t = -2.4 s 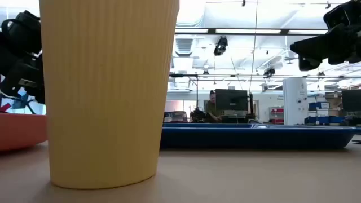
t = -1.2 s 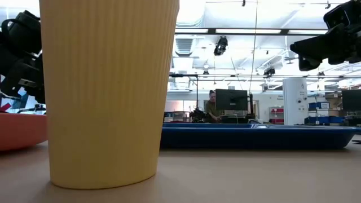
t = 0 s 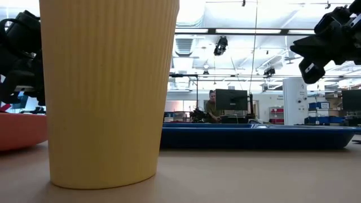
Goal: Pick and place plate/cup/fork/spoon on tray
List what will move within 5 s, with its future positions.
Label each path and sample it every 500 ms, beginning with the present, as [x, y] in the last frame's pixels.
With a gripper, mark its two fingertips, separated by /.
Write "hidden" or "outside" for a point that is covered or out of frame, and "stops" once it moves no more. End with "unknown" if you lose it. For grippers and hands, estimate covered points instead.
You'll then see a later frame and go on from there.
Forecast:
left gripper: [76, 90]/[76, 90] [99, 59]/[99, 59] [104, 45]/[104, 45] [104, 34]/[104, 34] [103, 32]/[103, 32] [102, 31]/[102, 31] outside outside [65, 70]/[76, 68] [49, 85]/[67, 82] [36, 101]/[58, 98]
right gripper: [290, 48]/[293, 43] [289, 46]/[293, 41] [283, 46]/[285, 41] [285, 32]/[289, 26] [286, 29]/[289, 23] [286, 27]/[289, 21] stops

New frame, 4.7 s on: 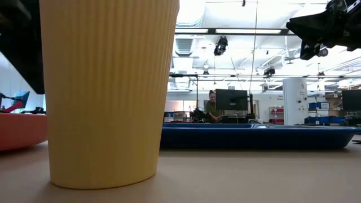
red plate: [0, 131] [0, 131] [0, 131] [0, 132] [0, 132] [3, 121] [16, 92] [57, 60] [121, 35] [168, 33] [194, 61]
left gripper: [39, 94]/[62, 90] [34, 105]/[56, 103] [29, 117]/[49, 115] [27, 121]/[41, 119] [25, 122]/[33, 120] [26, 107]/[31, 104] [37, 75]/[41, 72] [62, 46]/[66, 44] [99, 20]/[102, 20] [133, 25]/[135, 25] [155, 48]/[157, 47]

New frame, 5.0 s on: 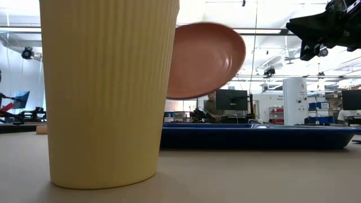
red plate: [194, 61] [208, 82] [208, 86] [208, 91] [208, 96] [205, 114] [197, 117] [199, 121] [200, 122] stops
left gripper: [155, 48]/[157, 47] [167, 63]/[169, 61] [168, 67]/[171, 65] [170, 72]/[173, 69] [171, 76]/[174, 73] [170, 78]/[175, 75] [166, 81]/[178, 77] [163, 82]/[182, 77] [138, 70]/[156, 65] [99, 48]/[114, 45] [81, 43]/[95, 40]
right gripper: [286, 26]/[289, 20] [286, 27]/[289, 21] [286, 26]/[290, 20] [286, 25]/[290, 19] [286, 24]/[290, 19] [286, 24]/[290, 19] [286, 24]/[290, 19] [286, 24]/[290, 19] [280, 36]/[283, 30] [261, 63]/[263, 59] [225, 89]/[225, 86]

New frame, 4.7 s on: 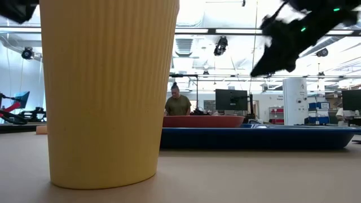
left gripper: [85, 39]/[99, 37] [79, 45]/[93, 42] [79, 47]/[93, 44] [79, 48]/[93, 45] [79, 48]/[93, 45] [79, 48]/[93, 45] [78, 63]/[92, 61] [77, 78]/[91, 76] [76, 93]/[90, 91] [71, 114]/[84, 113] [67, 126]/[79, 125]
right gripper: [250, 76]/[252, 73] [208, 98]/[207, 95] [200, 110]/[201, 108] [193, 122]/[196, 121] [195, 123]/[197, 122] [196, 123]/[199, 122] [212, 95]/[214, 93] [227, 66]/[229, 64] [243, 38]/[244, 35] stops

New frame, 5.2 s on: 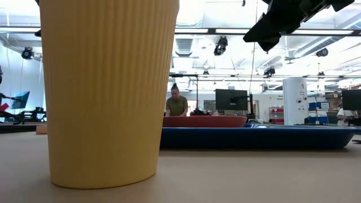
fork with wooden handle: [78, 130] [78, 130] [80, 129] hidden hidden [146, 46] [156, 54] [174, 67] [184, 83] [191, 90] [187, 108]
left gripper: [67, 130]/[77, 128] [67, 131]/[71, 130] [68, 131]/[71, 129] [73, 116]/[76, 114] [92, 83]/[95, 81] [115, 61]/[118, 59] [134, 62]/[137, 59] [150, 76]/[152, 73] [158, 91]/[160, 88] [165, 96]/[168, 92] [161, 104]/[168, 99]
right gripper: [244, 41]/[244, 38] [244, 42]/[245, 39] [245, 43]/[245, 41] [246, 41]/[246, 38] [256, 28]/[258, 23] [260, 28]/[262, 22] [264, 27]/[267, 21] [270, 24]/[273, 18] [273, 23]/[276, 16] stops

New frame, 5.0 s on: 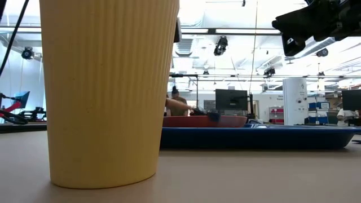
left gripper: [161, 104]/[168, 99] [155, 108]/[169, 104] [137, 94]/[151, 91] [114, 75]/[128, 72] [107, 71]/[121, 68] [107, 72]/[121, 69] [107, 73]/[121, 70] outside outside outside outside
right gripper: [272, 25]/[276, 18] [272, 25]/[276, 18] [272, 26]/[276, 19] [271, 27]/[275, 20] [268, 32]/[271, 25] [267, 31]/[270, 24] [267, 30]/[270, 23] [251, 21]/[255, 17] [231, 10]/[236, 8] [212, 0]/[217, 0] [158, 0]/[168, 0]

